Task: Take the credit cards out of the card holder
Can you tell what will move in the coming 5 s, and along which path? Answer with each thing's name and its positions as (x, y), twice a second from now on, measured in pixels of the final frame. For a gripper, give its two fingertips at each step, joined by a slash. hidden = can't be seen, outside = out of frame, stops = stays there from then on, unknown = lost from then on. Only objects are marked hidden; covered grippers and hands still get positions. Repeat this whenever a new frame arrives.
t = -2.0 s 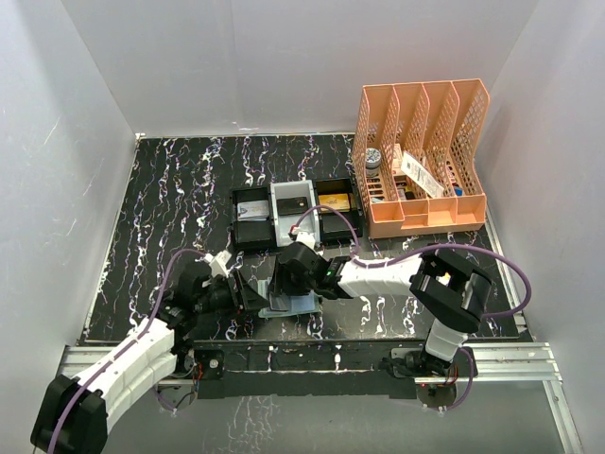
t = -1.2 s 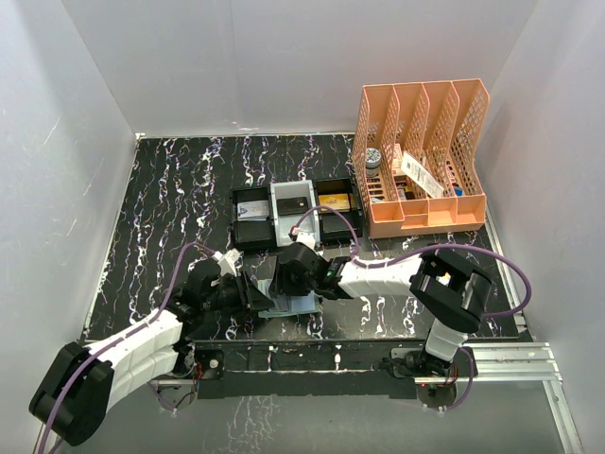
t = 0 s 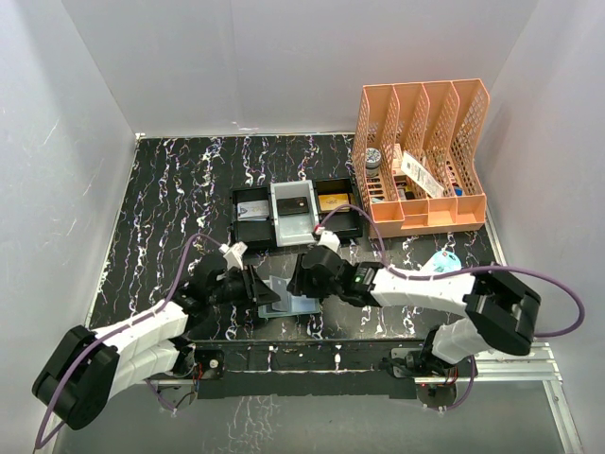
robot's left gripper: (276, 299)/(280, 298) (288, 301)/(300, 298) (292, 298)/(310, 296) (279, 295)/(293, 292) (280, 297)/(292, 294) (286, 295)/(296, 292) (286, 296)/(294, 292) (287, 296)/(295, 292) (288, 297)/(291, 296) stops
robot's right gripper: (289, 287)/(302, 288) (309, 278)/(324, 282) (314, 277)/(328, 282) (301, 288)/(311, 290) stops

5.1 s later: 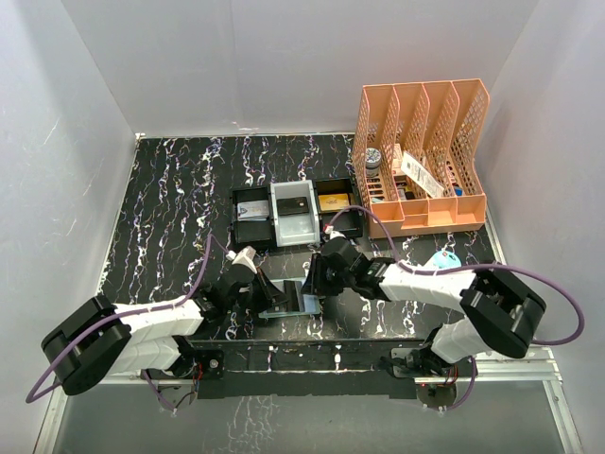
black credit card: (289, 296) (289, 296) (290, 296) (287, 293) (284, 288) (285, 284) (286, 279) (286, 275) (286, 273) stops
robot's left gripper: (287, 297)/(288, 297) (287, 298)/(288, 297) (291, 300)/(292, 299) (285, 298)/(286, 297) (281, 293)/(282, 293) (280, 279)/(281, 279) stops
robot's right gripper: (302, 291)/(309, 291) (296, 295)/(304, 295) (296, 294)/(303, 295) (296, 289)/(309, 289) (306, 279)/(328, 281) (313, 270)/(331, 270) (301, 271)/(306, 273) (294, 271)/(296, 273) (290, 273)/(291, 274) stops

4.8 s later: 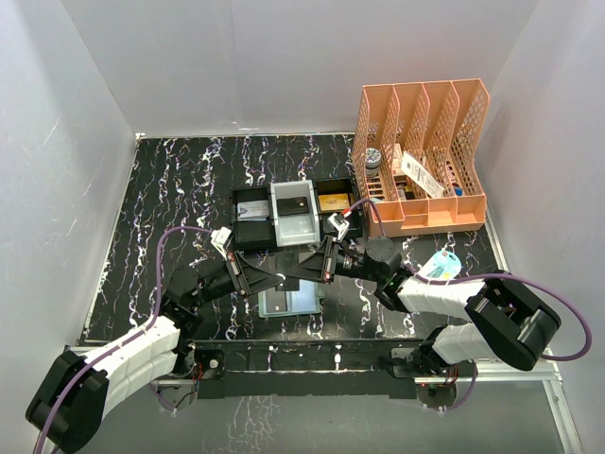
black credit card: (287, 272) (295, 266) (311, 245) (320, 223) hidden hidden hidden hidden hidden hidden hidden
robot's left gripper: (284, 279)/(284, 279) (282, 282)/(285, 280) (236, 245)/(266, 243) (185, 251)/(219, 244) (176, 259)/(210, 250) (172, 256)/(207, 246) (171, 256)/(206, 245) (171, 256)/(207, 245) (174, 257)/(209, 247) stops
robot's right gripper: (287, 271)/(288, 272) (289, 271)/(289, 271) (317, 248)/(318, 248) (309, 225)/(311, 224) (294, 216)/(295, 214) (296, 205)/(296, 203) (294, 203)/(294, 201) (292, 205)/(293, 203) (287, 204)/(289, 197) (289, 209)/(291, 199) (289, 210)/(291, 200)

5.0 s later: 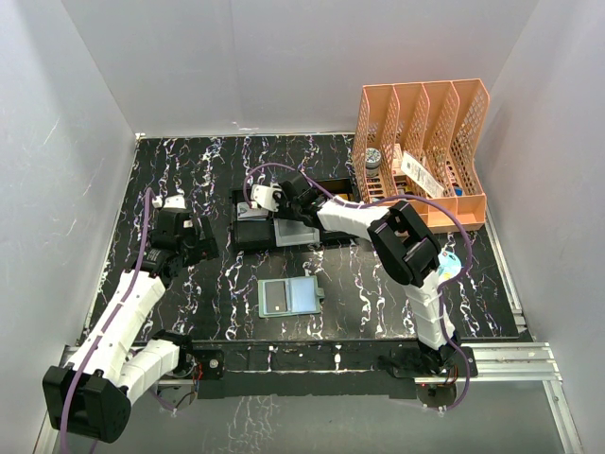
robot's left gripper: (177, 257)/(212, 248) (179, 257)/(213, 248) (179, 256)/(214, 247) (180, 253)/(215, 246) (188, 250)/(222, 244) (237, 273)/(259, 266) (244, 277)/(263, 268) (250, 282)/(265, 276) (265, 297)/(275, 295) stops
robot's right gripper: (289, 210)/(291, 199) (288, 213)/(292, 200) (287, 190)/(306, 169) (309, 204)/(340, 190) (314, 256)/(329, 265) (286, 271)/(302, 279) (286, 286)/(300, 292) (279, 288)/(289, 292) (283, 289)/(290, 292) stops

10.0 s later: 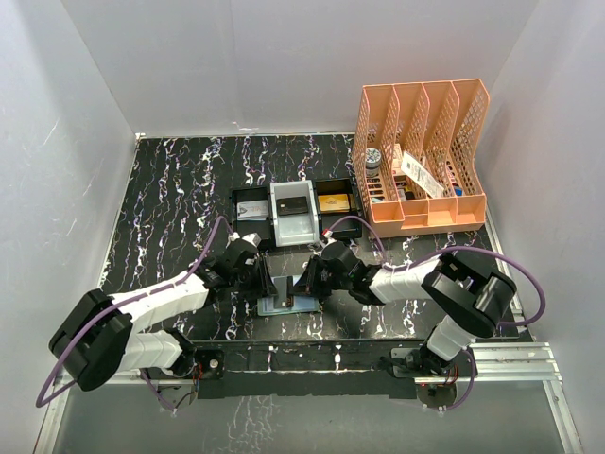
black credit card: (283, 292) (284, 291) (286, 292) (288, 291) (302, 282) (308, 279) (306, 262) (305, 245) hidden hidden hidden
robot's left gripper: (271, 294)/(277, 292) (275, 295)/(279, 294) (275, 295)/(278, 294) (275, 295)/(278, 294) (272, 296)/(276, 296) (262, 281)/(280, 280) (228, 255)/(262, 254) (192, 251)/(228, 247) (179, 251)/(215, 244) stops
robot's right gripper: (291, 291)/(293, 292) (286, 293)/(288, 293) (292, 292)/(293, 293) (288, 292)/(289, 293) (305, 281)/(307, 282) (309, 280)/(311, 280) (306, 270)/(307, 269) (312, 237)/(314, 235) (297, 209)/(297, 207) (297, 202)/(297, 200) (292, 202)/(292, 200)

